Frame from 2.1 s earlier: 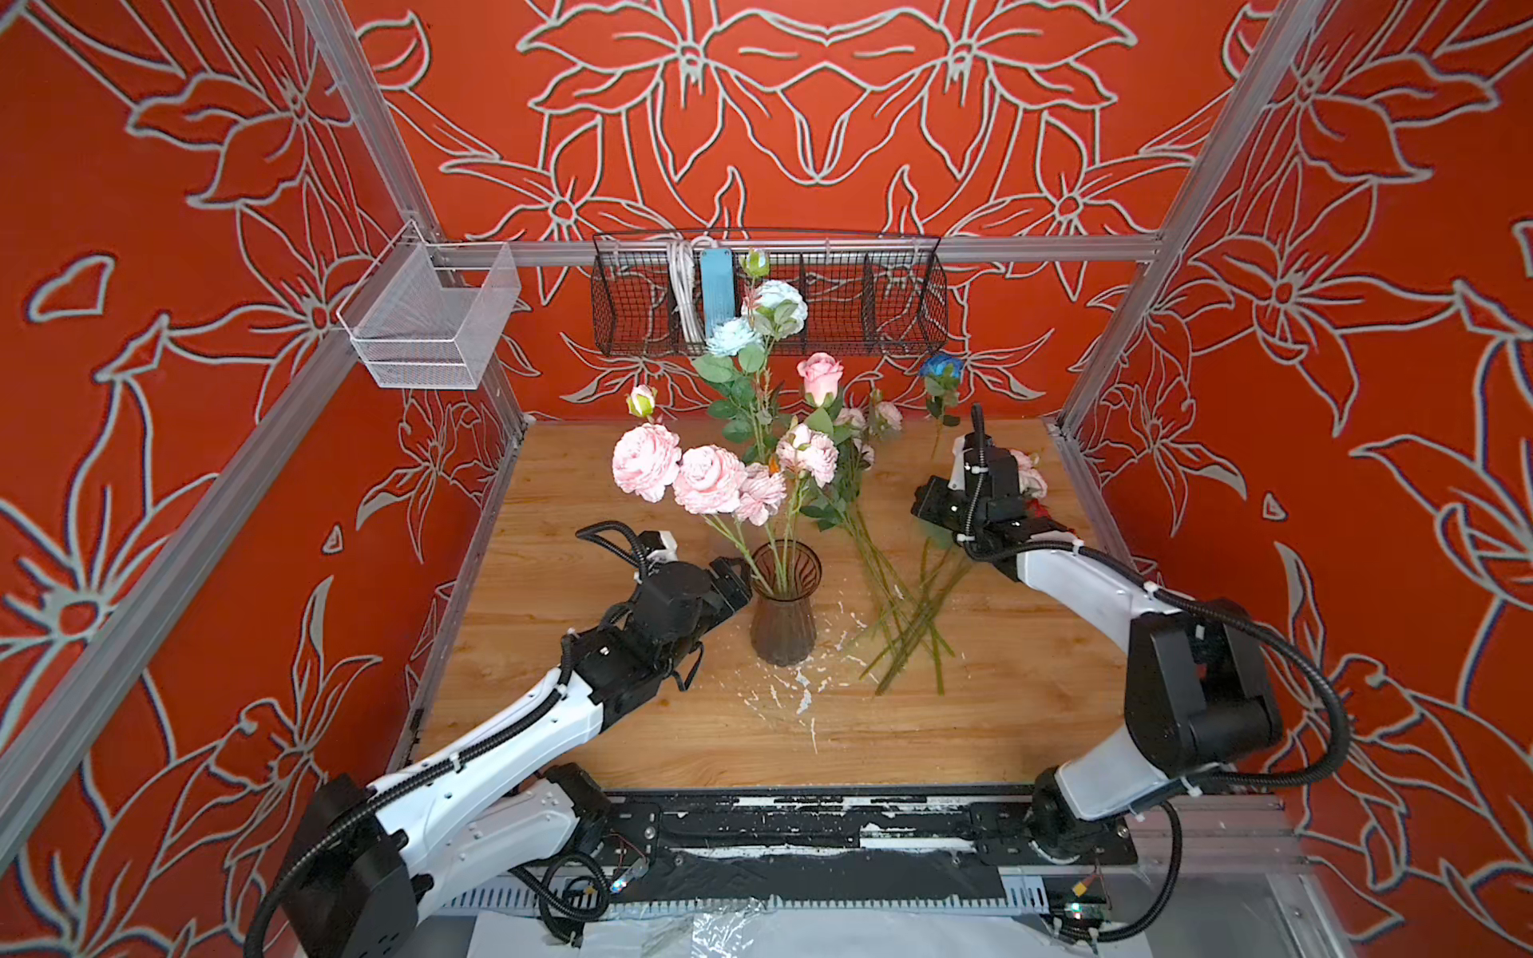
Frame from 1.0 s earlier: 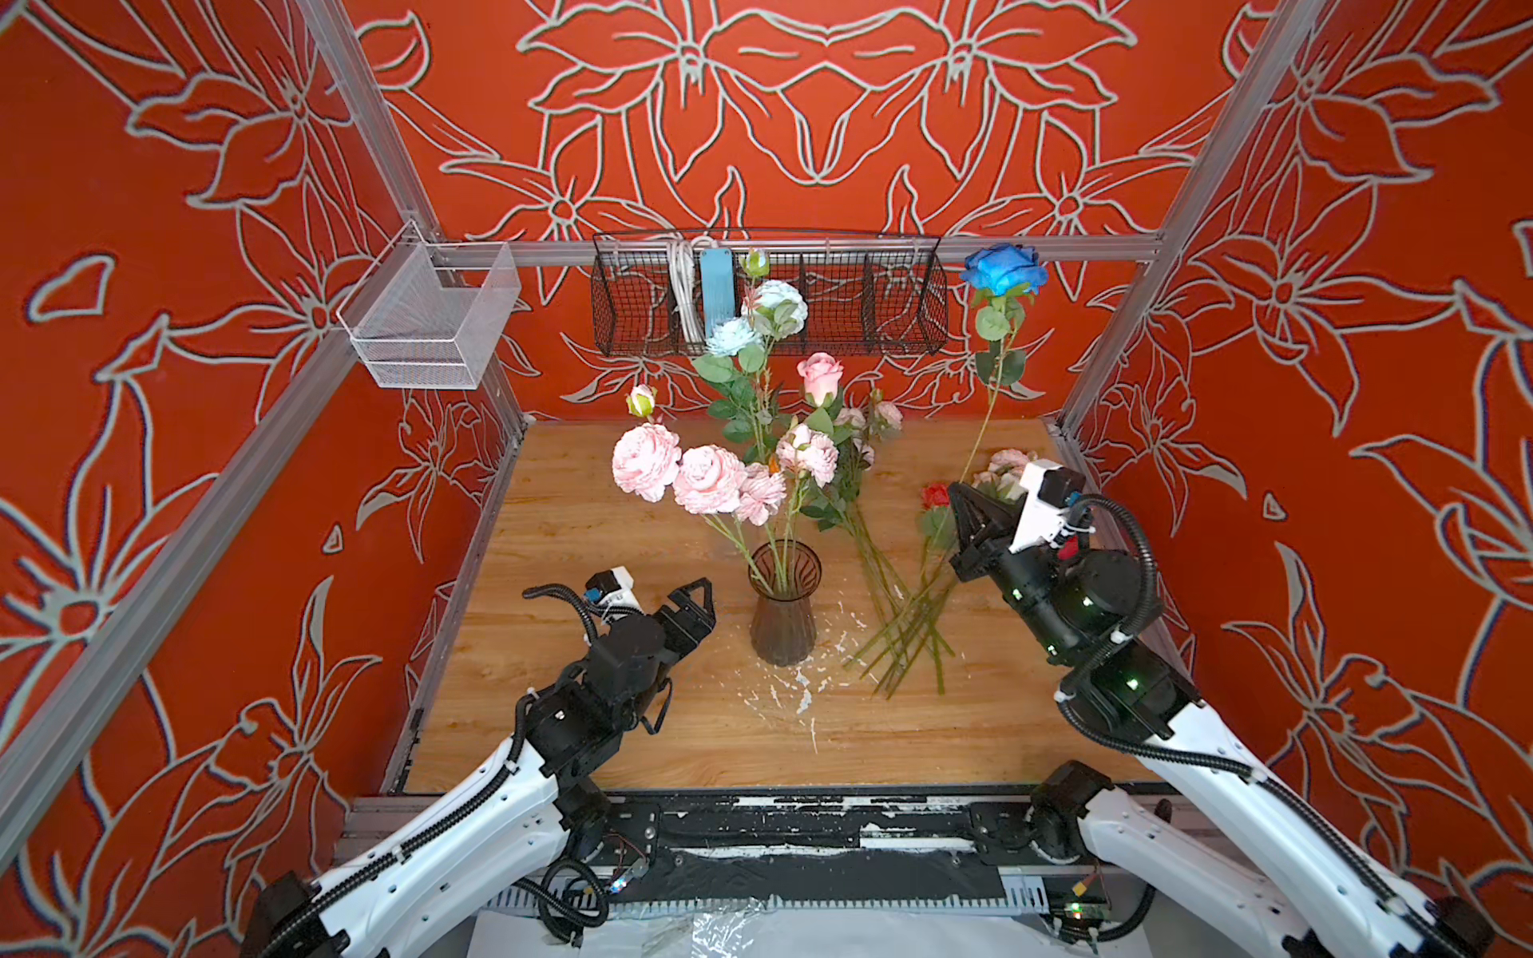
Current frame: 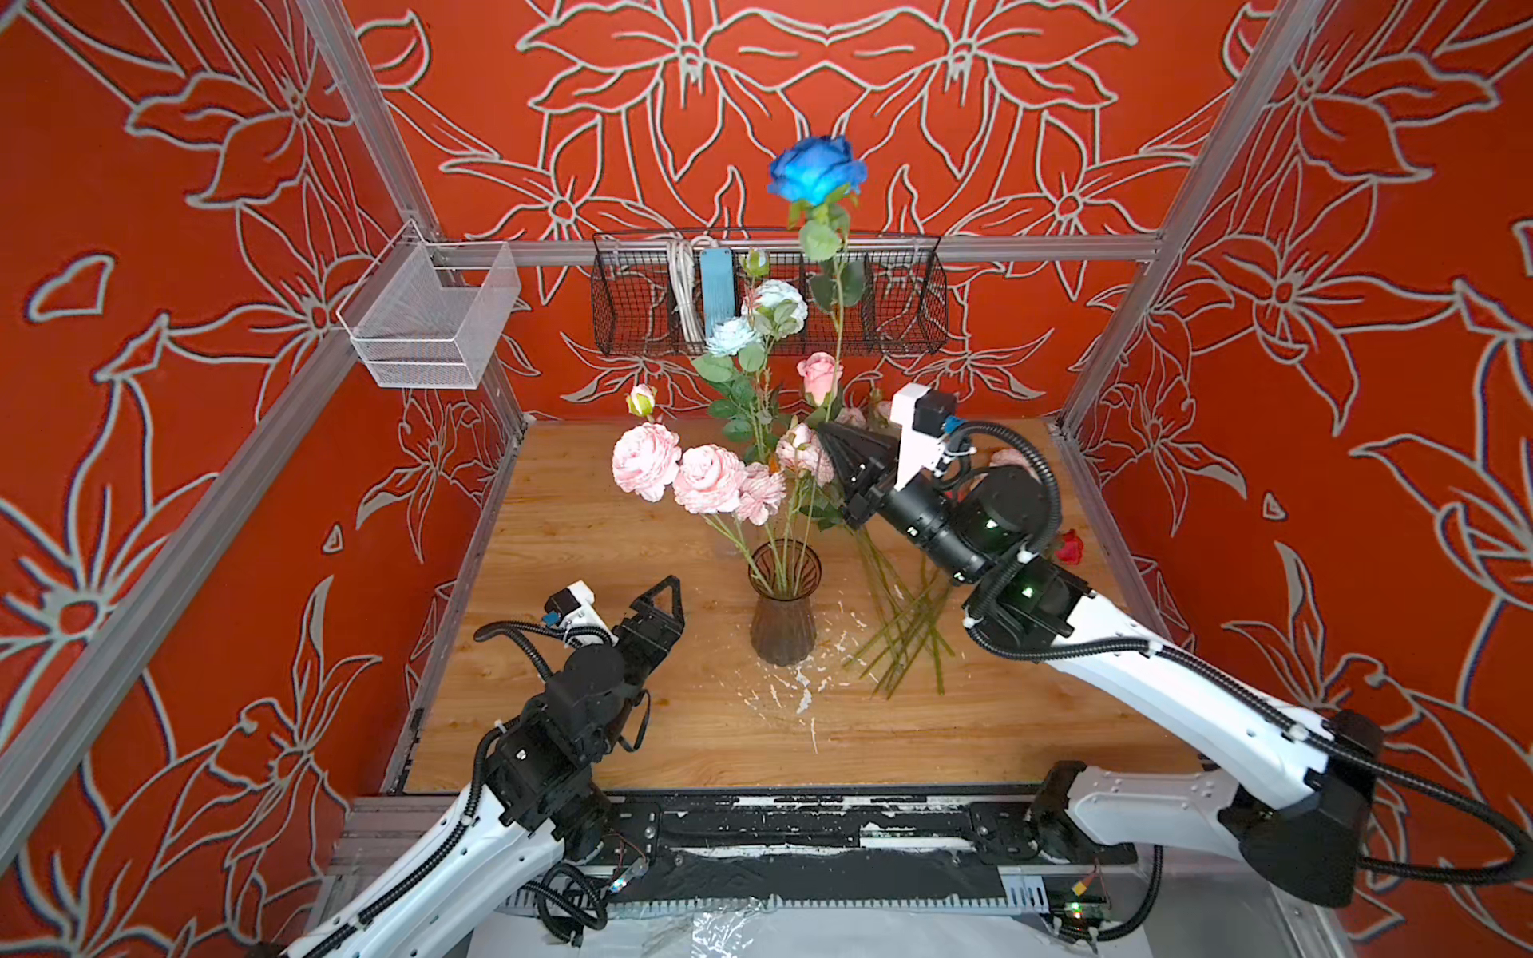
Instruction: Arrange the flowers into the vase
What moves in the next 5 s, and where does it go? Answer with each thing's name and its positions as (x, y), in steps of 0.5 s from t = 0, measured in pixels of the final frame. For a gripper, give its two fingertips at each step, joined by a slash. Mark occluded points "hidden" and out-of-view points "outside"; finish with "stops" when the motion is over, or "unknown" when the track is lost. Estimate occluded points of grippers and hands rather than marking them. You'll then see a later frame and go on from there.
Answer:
blue rose: (822, 259) (769, 415) (741, 469) (729, 469) stops
robot's left gripper: (651, 610)/(675, 580) (647, 617)/(671, 588) (650, 618)/(678, 592) (656, 625)/(682, 598) (681, 643)/(714, 612) (709, 620)/(745, 592) (703, 609)/(737, 582) (682, 622)/(713, 593) stops
robot's right gripper: (819, 424)/(820, 424) (782, 494)/(795, 484) (802, 518)/(823, 503) (913, 506)/(924, 505) (899, 543)/(911, 543) (850, 563)/(858, 563) (857, 556)/(866, 557) (863, 576)/(872, 576) (865, 583)/(871, 584) (864, 586)/(868, 586) (893, 569)/(899, 570)

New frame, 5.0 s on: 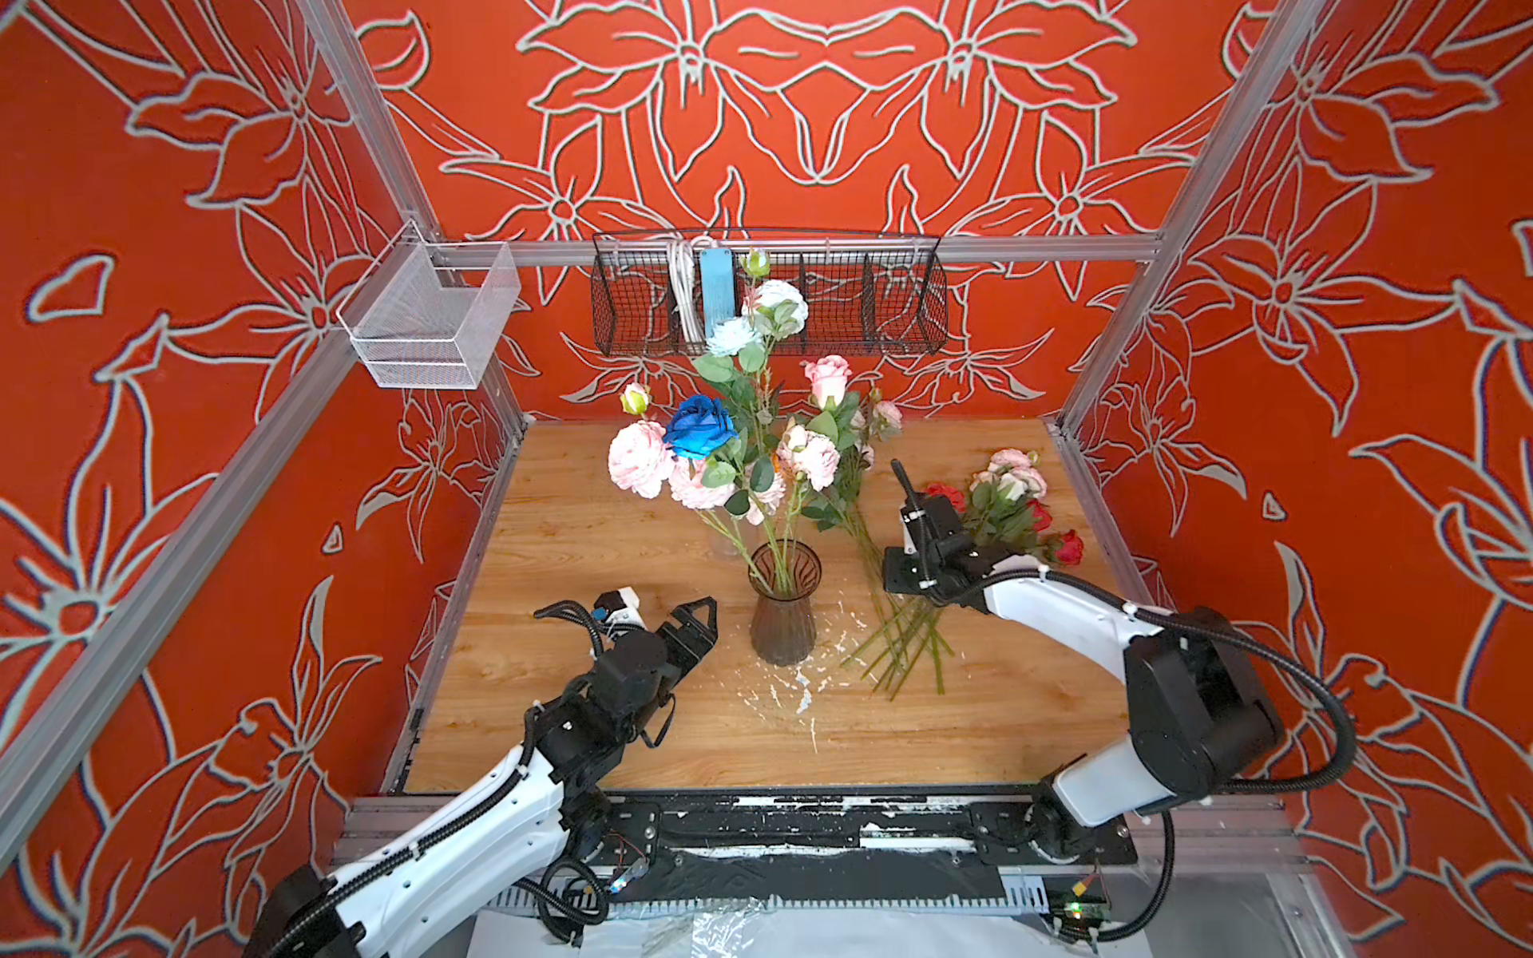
white rose: (963, 551) (963, 551) (963, 551) (957, 545) (953, 541) (953, 541) (953, 541) (953, 541) (959, 496) (967, 419) (963, 383)
pale pink flower spray with bud: (977, 532) (977, 532) (975, 530) (957, 524) (946, 517) stops
robot's left gripper: (683, 633)/(712, 601) (692, 638)/(722, 606) (695, 639)/(725, 607) (695, 639)/(725, 607) (695, 638)/(725, 607) (695, 638)/(725, 606) (691, 632)/(720, 600) (690, 635)/(722, 604) (691, 630)/(723, 600) (677, 608)/(708, 581) (634, 619)/(655, 585)
robot's right gripper: (888, 570)/(894, 571) (941, 576)/(950, 580) (935, 580)/(947, 586) (933, 576)/(937, 578) (934, 563)/(945, 568) (946, 567)/(958, 571) (948, 540)/(957, 543) (953, 547)/(954, 547) (961, 516)/(962, 516) (952, 474)/(952, 474) (921, 446)/(922, 446)

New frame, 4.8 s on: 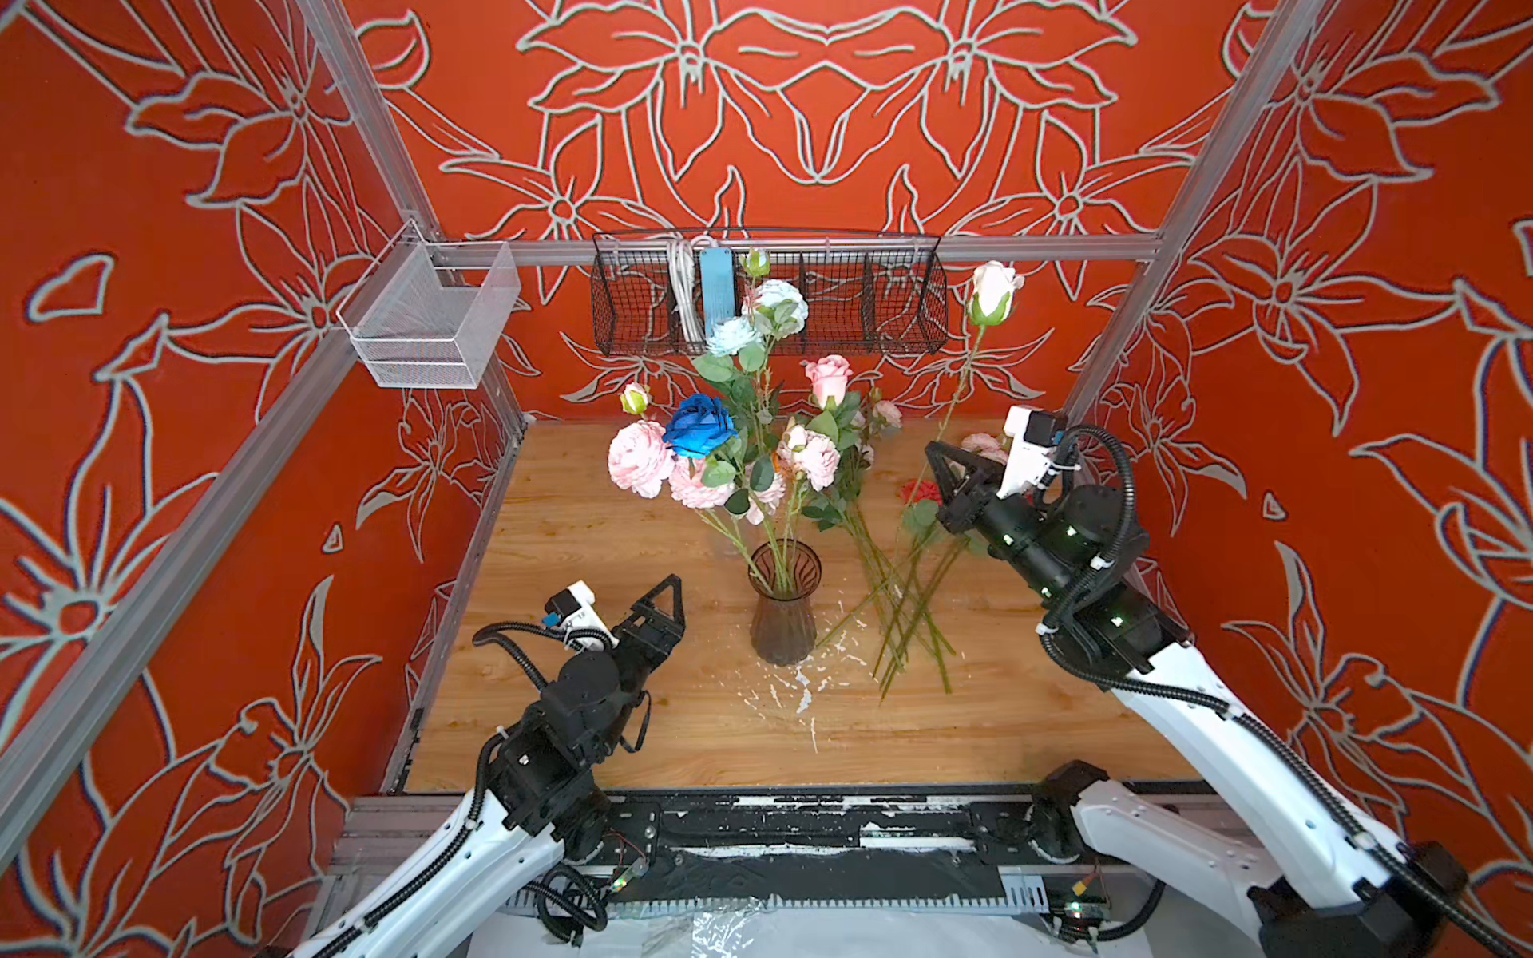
white rose: (973, 374) (963, 389) (966, 390) (950, 375) (922, 337) (890, 323) (836, 407) (792, 474) stops
robot's left gripper: (651, 606)/(676, 579) (626, 622)/(645, 581) (645, 607)/(665, 563) (656, 603)/(681, 562) (667, 592)/(697, 555) (664, 594)/(694, 557) (661, 598)/(690, 562) (662, 598)/(692, 561) (666, 603)/(695, 564) (674, 598)/(702, 559) (683, 605)/(712, 567)
robot's right gripper: (931, 444)/(931, 444) (918, 461)/(918, 461) (922, 455)/(922, 455) (908, 453)/(909, 453) (893, 380)/(893, 380) (843, 412)/(843, 412) (782, 503)/(802, 486) (851, 508)/(880, 488) (911, 514)/(940, 505) (956, 516)/(978, 526) (941, 536)/(955, 544)

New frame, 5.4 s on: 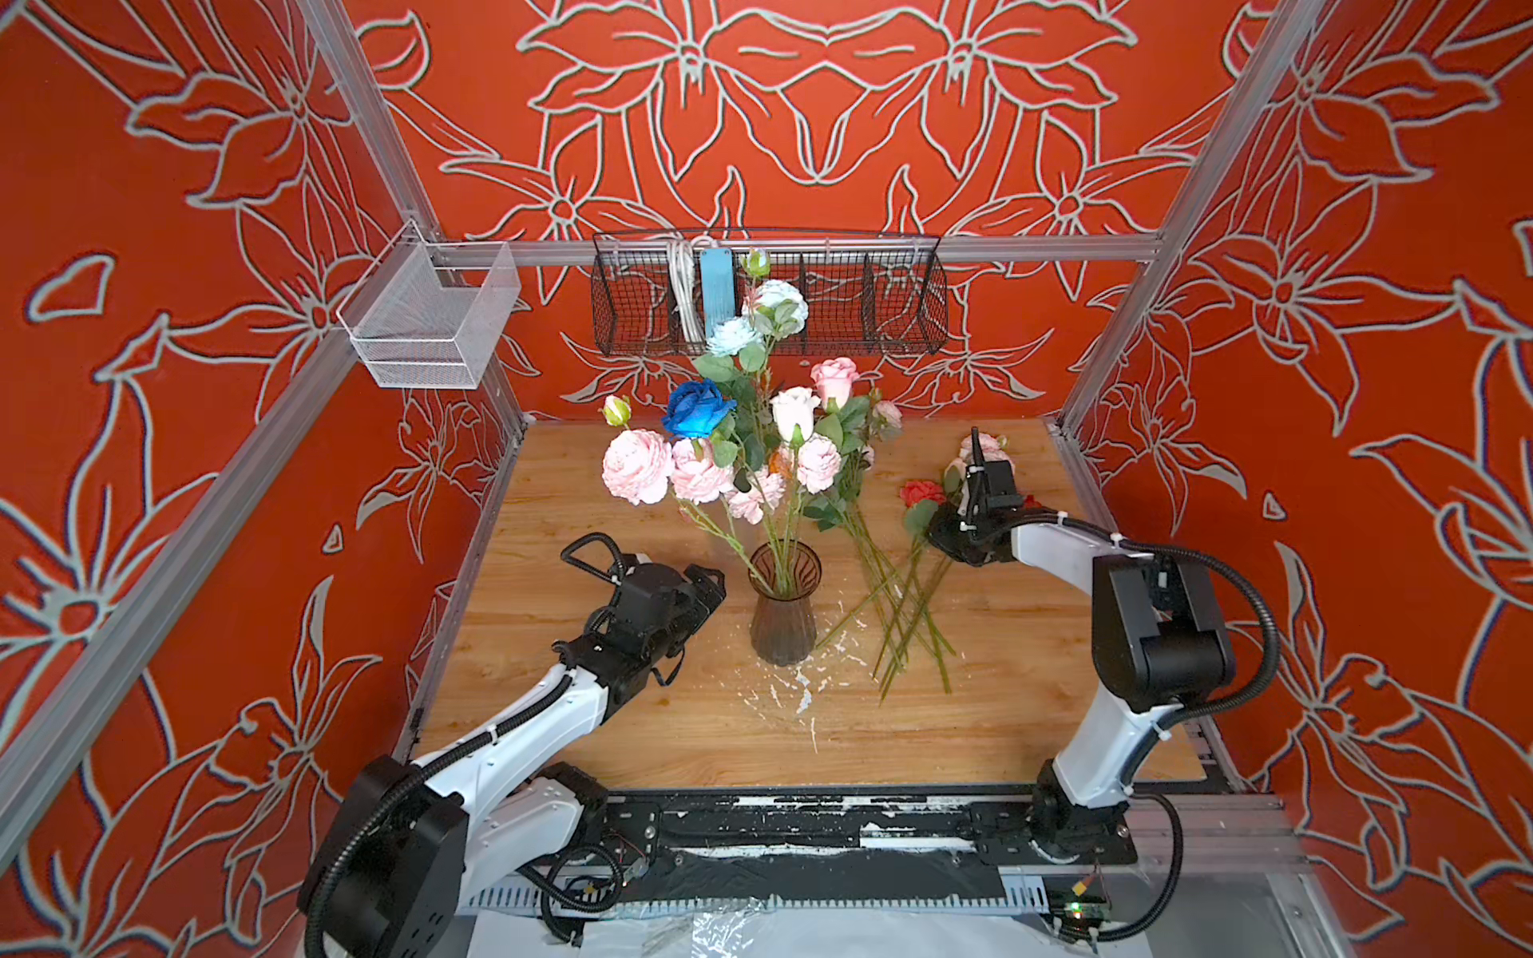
pale pink flower spray with bud: (946, 515) (945, 511) (952, 478) (944, 449) (934, 438) (935, 430) (937, 424) (937, 419) (934, 414) (967, 346) (976, 256)
robot's left gripper: (690, 612)/(720, 575) (692, 610)/(723, 573) (690, 605)/(722, 569) (666, 597)/(694, 561) (644, 597)/(672, 559) (647, 596)/(677, 558) (647, 596)/(677, 558) (648, 598)/(679, 559) (651, 598)/(680, 559) stops
robot's right gripper: (927, 533)/(935, 539) (933, 533)/(935, 534) (946, 501)/(947, 502) (919, 502)/(920, 502) (916, 493)/(917, 494) (919, 492)/(920, 492) (918, 491)/(919, 491) (918, 489)/(920, 489) (915, 490)/(917, 490) (928, 453)/(929, 452) (950, 382)/(951, 382)

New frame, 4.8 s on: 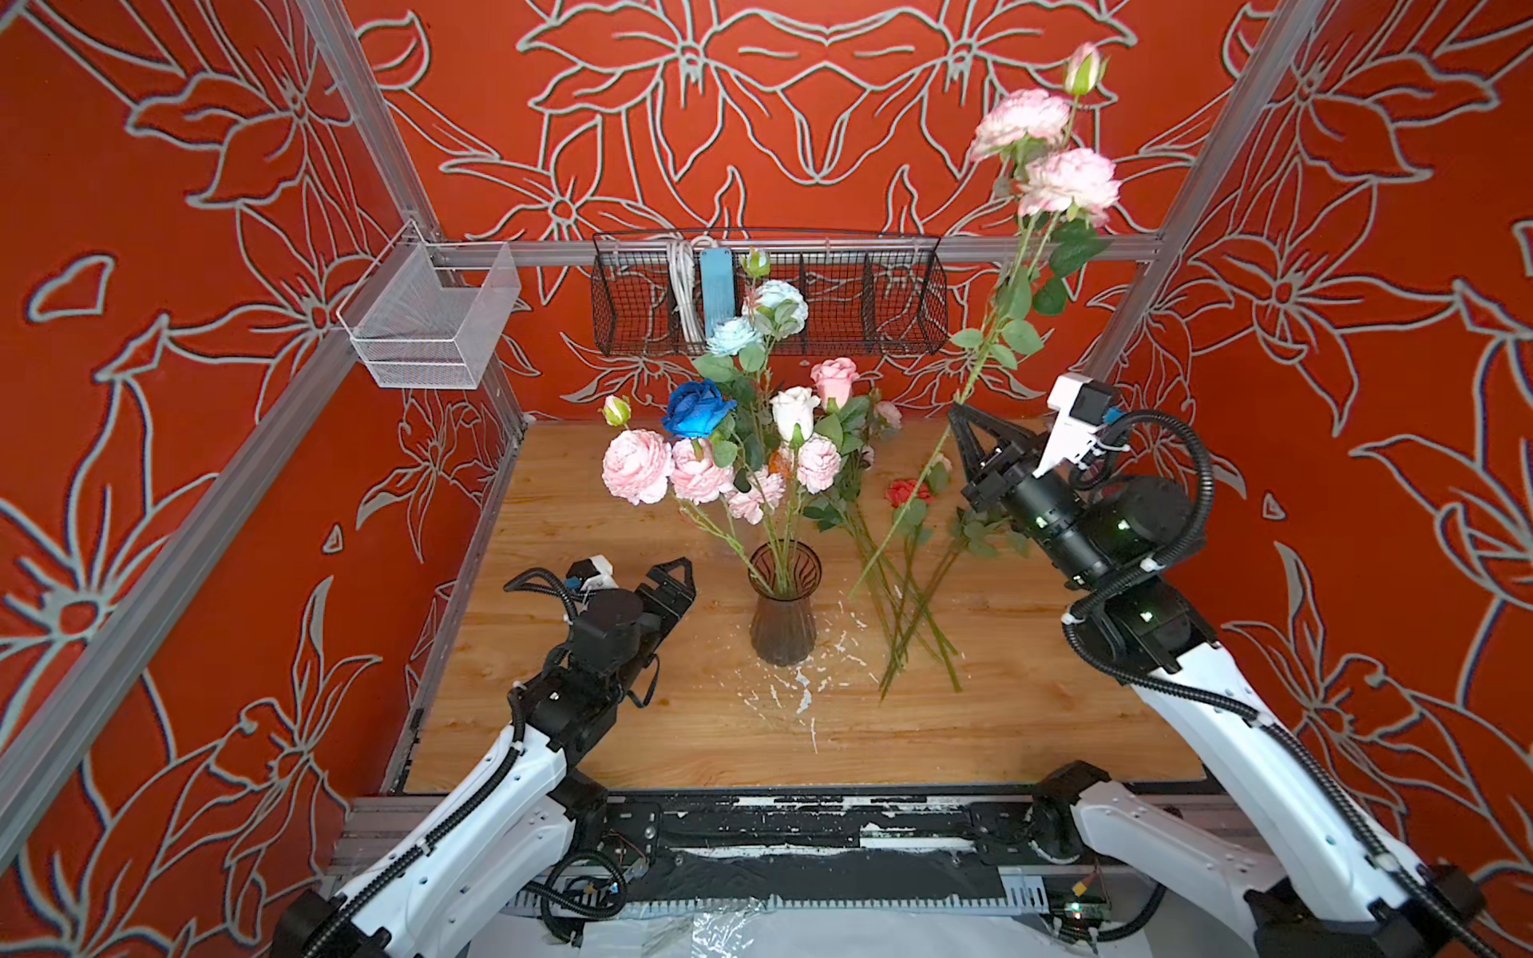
blue rose: (721, 455) (721, 455) (721, 455) (716, 450) (716, 450) (716, 450) (716, 450) (716, 450) (716, 450) (704, 450) (684, 452)
white rose: (790, 474) (790, 474) (790, 474) (790, 469) (790, 469) (790, 469) (790, 469) (790, 469) (790, 469) (778, 469) (757, 474)
pale pink flower spray with bud: (1008, 268) (927, 237) (850, 323) (881, 424) (880, 420) (877, 417) (877, 417) (877, 417) (877, 417) (865, 417) (848, 421)
pink peony spray with yellow bud: (680, 484) (680, 484) (680, 484) (678, 489) (678, 489) (678, 489) (678, 489) (678, 489) (678, 489) (663, 491) (640, 491)
light blue flower spray: (752, 371) (752, 371) (752, 371) (750, 371) (750, 371) (750, 371) (750, 371) (750, 371) (750, 371) (740, 371) (717, 376)
small pink flower spray: (786, 498) (786, 498) (786, 498) (783, 496) (783, 496) (783, 496) (783, 496) (783, 496) (783, 496) (771, 496) (751, 500)
robot's left gripper: (659, 599)/(687, 562) (661, 604)/(688, 568) (660, 605)/(686, 570) (664, 608)/(690, 571) (664, 600)/(689, 562) (656, 598)/(684, 559) (659, 599)/(687, 560) (660, 602)/(690, 563) (650, 607)/(685, 573) (652, 623)/(689, 595) (657, 672)/(692, 646)
robot's right gripper: (951, 407)/(953, 407) (886, 388)/(887, 387) (828, 450)/(832, 447) (836, 503)/(855, 487) (872, 523)/(893, 505) (918, 561)/(941, 553) (910, 585)/(928, 589) (885, 596)/(899, 603) (826, 614)/(837, 619) (801, 613)/(812, 618) (772, 612)/(784, 617)

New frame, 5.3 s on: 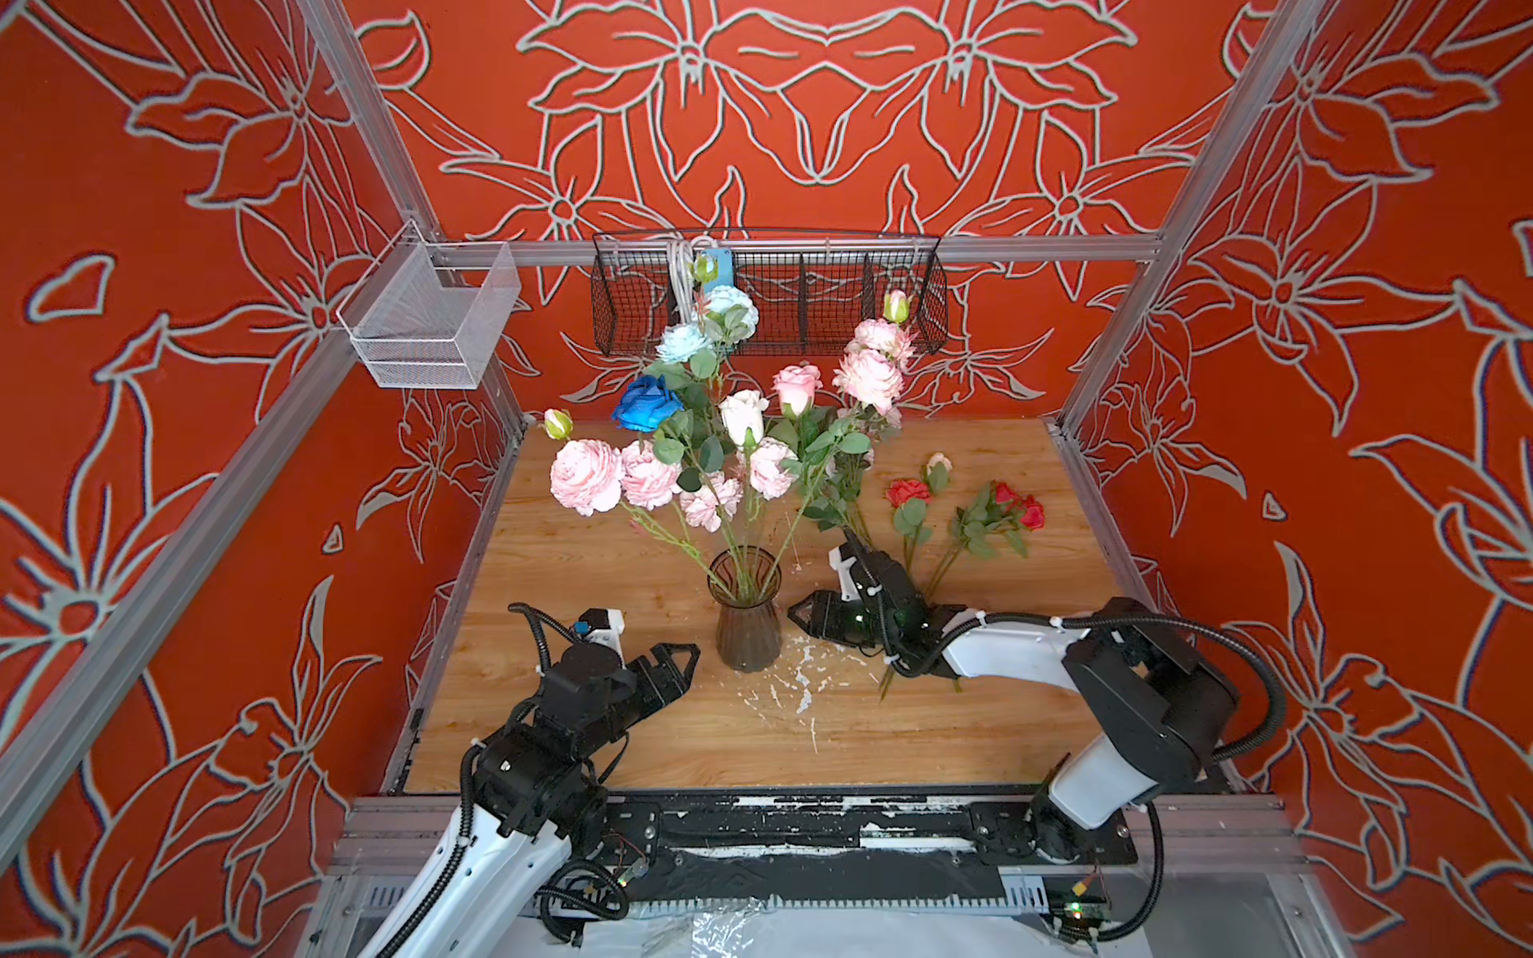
blue rose: (673, 453) (673, 453) (654, 443) (608, 433) (593, 427) (591, 422) (594, 408) (611, 386) (623, 365) (639, 347) (659, 335)
white rose: (745, 477) (745, 477) (721, 472) (668, 466) (644, 465) (641, 460) (640, 449) (645, 432) (652, 414) (661, 397) (673, 386)
pale pink flower spray with bud: (838, 424) (838, 424) (814, 424) (771, 426) (753, 431) (745, 424) (741, 413) (747, 408) (748, 400) (750, 393) (752, 386)
dark ribbed glass vase: (745, 608) (745, 608) (726, 604) (682, 598) (662, 598) (659, 594) (656, 581) (654, 561) (655, 540) (661, 524) (668, 510)
pink peony spray with yellow bud: (628, 491) (628, 491) (606, 479) (555, 470) (534, 466) (531, 462) (534, 446) (551, 414) (564, 391) (582, 369) (604, 350)
light blue flower spray: (704, 378) (707, 378) (695, 374) (661, 365) (643, 364) (636, 361) (643, 353) (671, 342) (687, 330) (707, 322) (728, 316)
pink rose: (783, 448) (783, 448) (766, 448) (719, 445) (699, 447) (695, 442) (693, 433) (700, 424) (707, 411) (716, 401) (726, 393)
small pink flower spray: (740, 503) (740, 503) (721, 498) (674, 492) (653, 491) (648, 486) (647, 474) (653, 456) (658, 437) (666, 421) (678, 407)
robot's left gripper: (660, 674)/(697, 651) (658, 665)/(696, 643) (658, 672)/(691, 654) (656, 687)/(691, 666) (636, 680)/(666, 652) (644, 671)/(683, 643) (627, 668)/(666, 633) (627, 656)/(665, 617) (625, 629)/(661, 589) (623, 608)/(659, 571) (625, 590)/(660, 553)
robot's right gripper: (786, 615)/(804, 621) (783, 643)/(803, 646) (756, 616)/(775, 618) (711, 603)/(731, 605) (683, 587)/(701, 589) (701, 596)/(720, 599) (719, 593)/(738, 596) (755, 591)/(775, 594) (782, 578)/(803, 579) (780, 503)/(807, 507) (761, 475)/(790, 480)

